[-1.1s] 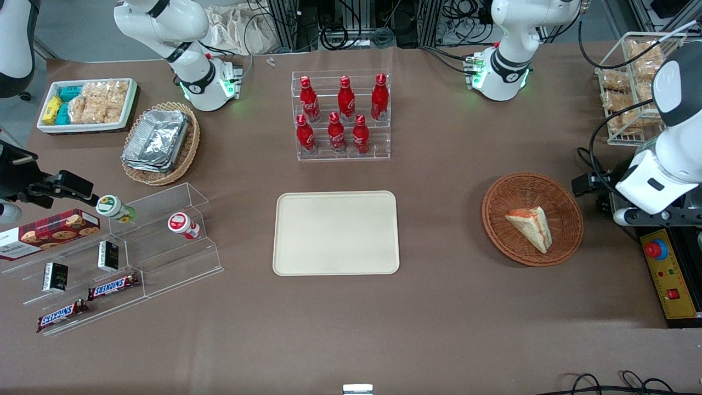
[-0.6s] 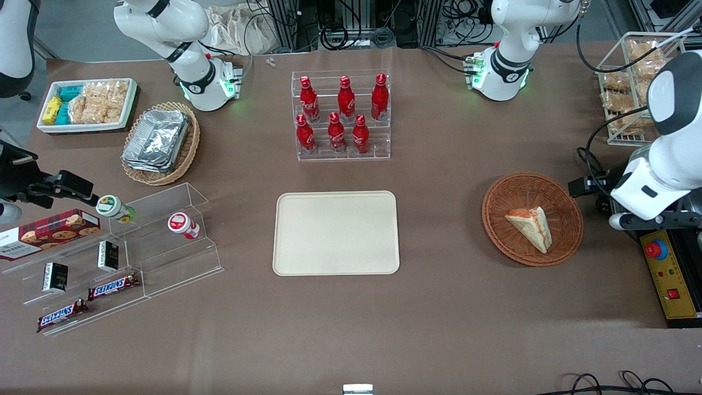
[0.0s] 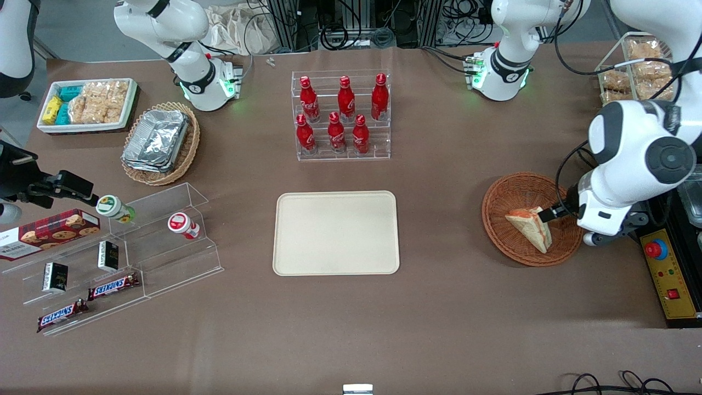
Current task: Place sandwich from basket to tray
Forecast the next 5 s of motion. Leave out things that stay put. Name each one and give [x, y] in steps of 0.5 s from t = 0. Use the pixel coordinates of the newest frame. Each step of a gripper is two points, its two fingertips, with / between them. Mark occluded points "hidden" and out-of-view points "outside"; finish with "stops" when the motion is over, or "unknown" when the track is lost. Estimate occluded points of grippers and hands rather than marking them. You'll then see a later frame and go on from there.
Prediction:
triangular sandwich: [532, 228] [532, 228] [532, 228] [536, 233] [539, 228] [473, 227] [391, 242] [378, 238] hidden hidden hidden
gripper: [545, 217]/[576, 203] [527, 223]/[550, 205] [519, 230]/[539, 212] [530, 232]/[537, 224] [542, 224]/[548, 219] [462, 218]/[470, 216] [386, 233]/[393, 233] [376, 230]/[382, 230] [367, 235]/[392, 233] [405, 256]/[438, 248] [481, 245]/[518, 234]

